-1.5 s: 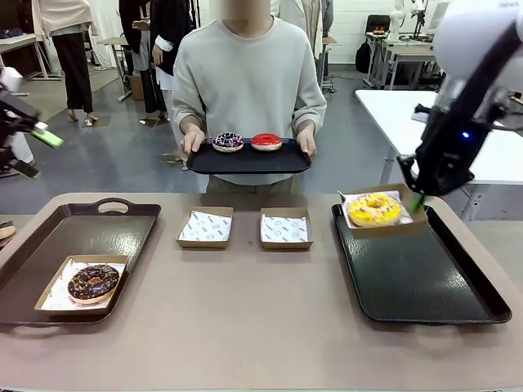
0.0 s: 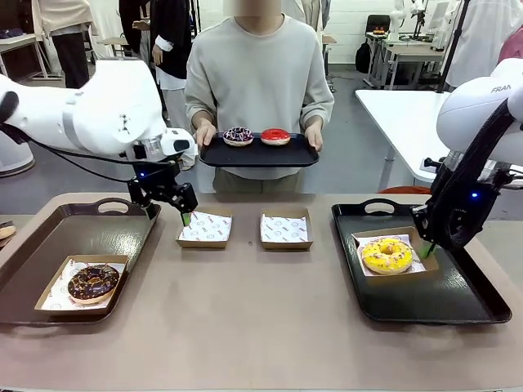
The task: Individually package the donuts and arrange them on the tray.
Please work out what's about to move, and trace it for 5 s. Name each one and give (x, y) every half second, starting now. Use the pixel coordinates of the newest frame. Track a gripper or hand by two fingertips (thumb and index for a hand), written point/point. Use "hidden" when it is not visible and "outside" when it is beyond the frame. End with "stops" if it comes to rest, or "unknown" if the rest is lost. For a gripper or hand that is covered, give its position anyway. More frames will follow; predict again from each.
yellow sprinkled donut: (387, 256) (387, 256) (387, 256) (387, 256) (389, 269) (391, 274) (389, 278) (388, 280) stops
paper-lined cardboard box: (395, 256) (395, 256) (395, 256) (395, 256) (396, 269) (399, 274) (396, 277) (395, 279) (397, 283) stops
robot's left gripper: (185, 224)/(152, 219) (191, 221)/(160, 218) (193, 223)/(162, 220) (193, 222)/(162, 219) (191, 216)/(158, 215) (194, 226)/(161, 224) (195, 228)/(163, 227) (191, 229)/(170, 228) (189, 229)/(171, 229) (181, 233)/(179, 233) (183, 228)/(182, 228)
robot's right gripper: (425, 256)/(425, 256) (425, 256)/(425, 256) (425, 256)/(425, 256) (425, 256)/(425, 256) (427, 269)/(427, 269) (428, 273)/(428, 273) (425, 277)/(425, 276) (432, 278)/(415, 276) (435, 279)/(412, 276) (445, 275)/(404, 268) (447, 268)/(407, 258)

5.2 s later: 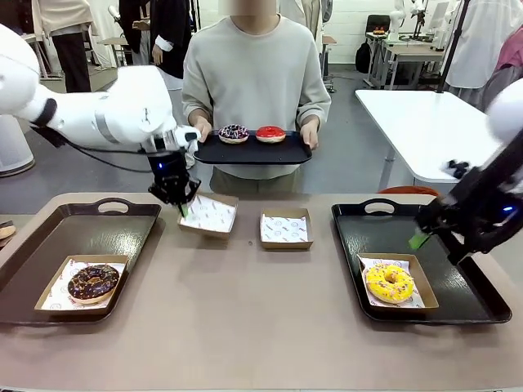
paper-lined cardboard box: (208, 215) (204, 168) (204, 159) (207, 162) (208, 163) (208, 164) (208, 165) (208, 164) (201, 161) (166, 159) (124, 172)
dark donut with long sprinkles: (234, 134) (234, 134) (235, 135) (237, 136) (230, 142) (219, 153) (211, 162) (210, 162) (202, 159) (169, 158) (130, 171)
hand on the left: (202, 141)/(195, 145) (203, 135)/(194, 142) (217, 133)/(210, 141) (240, 133)/(237, 140) (244, 138)/(237, 146) (238, 149)/(222, 158) (224, 145)/(210, 152) (205, 133)/(196, 136) (200, 143)/(191, 147) stops
robot's left gripper: (184, 212)/(184, 212) (177, 163)/(176, 163) (179, 161)/(179, 161) (183, 162)/(182, 162) (183, 162)/(183, 162) (183, 162)/(183, 162) (183, 162)/(183, 162) (183, 162)/(183, 162) (182, 162)/(182, 162) (133, 152)/(133, 152) (92, 177)/(92, 177)
robot's right gripper: (454, 261)/(419, 245) outside outside outside outside outside outside outside outside (492, 189)/(484, 150) (396, 153)/(370, 127)

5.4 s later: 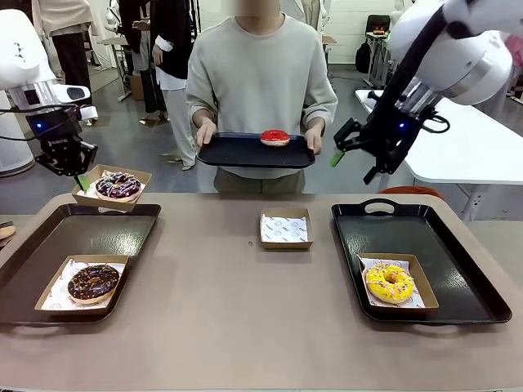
paper-lined cardboard box: (112, 189) (113, 196) (113, 194) (112, 201) (112, 208) (112, 217) (114, 220) (116, 222) (118, 226) stops
dark donut with long sprinkles: (119, 187) (119, 196) (119, 194) (119, 201) (119, 208) (119, 219) (120, 221) (123, 223) (125, 227) stops
robot's left gripper: (85, 189)/(85, 189) (86, 197)/(85, 197) (86, 196)/(85, 196) (88, 199)/(87, 199) (86, 208)/(86, 208) (85, 216)/(85, 216) (87, 219)/(87, 219) (89, 221)/(89, 221) (104, 224)/(82, 225) (108, 220)/(76, 222) (109, 217)/(76, 220)
robot's right gripper: (365, 181)/(334, 164) (360, 193)/(327, 178) (361, 192)/(329, 177) (348, 202)/(313, 194) (331, 211)/(297, 208) (321, 221)/(288, 219) (324, 226)/(290, 224) (323, 229)/(290, 228) (311, 232)/(303, 232) (307, 232)/(306, 232) (306, 231)/(306, 231)

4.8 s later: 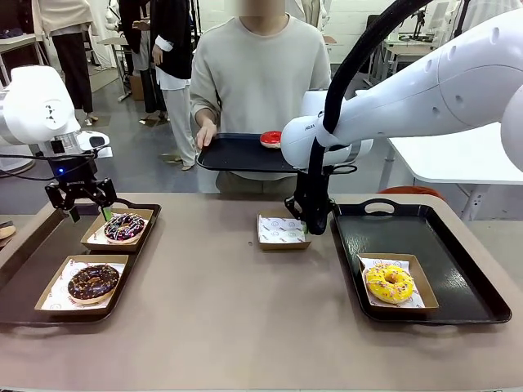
paper-lined cardboard box: (284, 229) (285, 214) (287, 199) (283, 190) (280, 188) (282, 187) (282, 188) (282, 188) (283, 188) (286, 187) (288, 185)
red glazed donut: (275, 140) (274, 139) (273, 138) (271, 137) (270, 138) (268, 128) (271, 144) (276, 168) (281, 186) (282, 185) (284, 184)
small black serving tray: (257, 154) (255, 153) (254, 151) (253, 151) (253, 152) (253, 152) (254, 152) (256, 153) (255, 154) (248, 158) (241, 161)
hand on the left: (206, 145)/(199, 149) (210, 136)/(199, 143) (215, 126)/(199, 137) (258, 121)/(250, 134) (281, 134)/(277, 142) (282, 127)/(276, 133) (276, 130)/(269, 137) (268, 137)/(262, 145) (255, 144)/(250, 153) (222, 150)/(215, 156) (190, 155)/(181, 159)
robot's left gripper: (107, 220)/(78, 222) (112, 205)/(82, 212) (33, 162)/(29, 191) outside outside stops
robot's right gripper: (308, 232)/(305, 232) (303, 223)/(303, 223) (312, 194)/(312, 194) (310, 187)/(309, 187) (307, 186)/(307, 186) (309, 185)/(309, 185) (309, 185)/(309, 185) (309, 185)/(309, 185) (309, 185)/(309, 185) (309, 185)/(309, 185) (315, 182)/(315, 182)

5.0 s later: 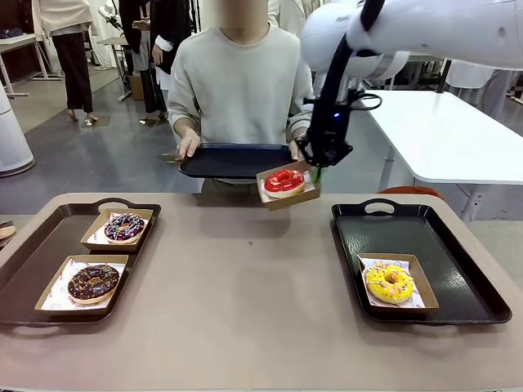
paper-lined cardboard box: (288, 185) (385, 170) (404, 194) (388, 205) (371, 216) (367, 220) (373, 222) (375, 223) (373, 225) stops
red glazed donut: (284, 184) (373, 167) (392, 191) (377, 203) (362, 214) (359, 219) (365, 220) (368, 222) (365, 224) stops
small black serving tray: (241, 161) (240, 155) (265, 149) (304, 139) (342, 129) (375, 125) (397, 128) (420, 135) (439, 142) (445, 146) (446, 147)
hand on the left: (190, 155)/(181, 159) (189, 149)/(181, 153) (210, 146)/(203, 154) (266, 142)/(261, 148) (322, 138)/(318, 143) (375, 137)/(369, 143) (406, 139)/(400, 145) (429, 144)/(423, 150) (450, 152)/(446, 159) (460, 156)/(456, 163) (460, 156)/(458, 164)
hand on the right: (295, 158)/(302, 162) (296, 152)/(303, 157) (315, 145)/(322, 150) (336, 130)/(336, 135) (356, 116)/(351, 119) (373, 110)/(366, 113) (387, 111)/(380, 114) (395, 113)/(389, 115) outside outside outside
robot's right gripper: (315, 182)/(315, 182) (411, 170)/(411, 169) (430, 195)/(430, 195) (406, 204)/(406, 204) (390, 218)/(390, 218) (392, 222)/(391, 222) (399, 223)/(399, 223) (401, 223)/(401, 223) (397, 223)/(397, 223) (402, 224)/(391, 222) (410, 222)/(381, 217)

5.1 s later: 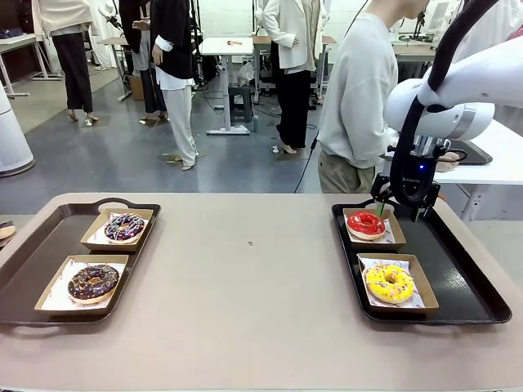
robot's right gripper: (411, 220)/(379, 215) (411, 215)/(376, 210) (411, 216)/(377, 210) (411, 216)/(377, 210) (403, 207)/(373, 193) (460, 192)/(453, 156) (493, 215)/(499, 177) (485, 218)/(490, 181) stops

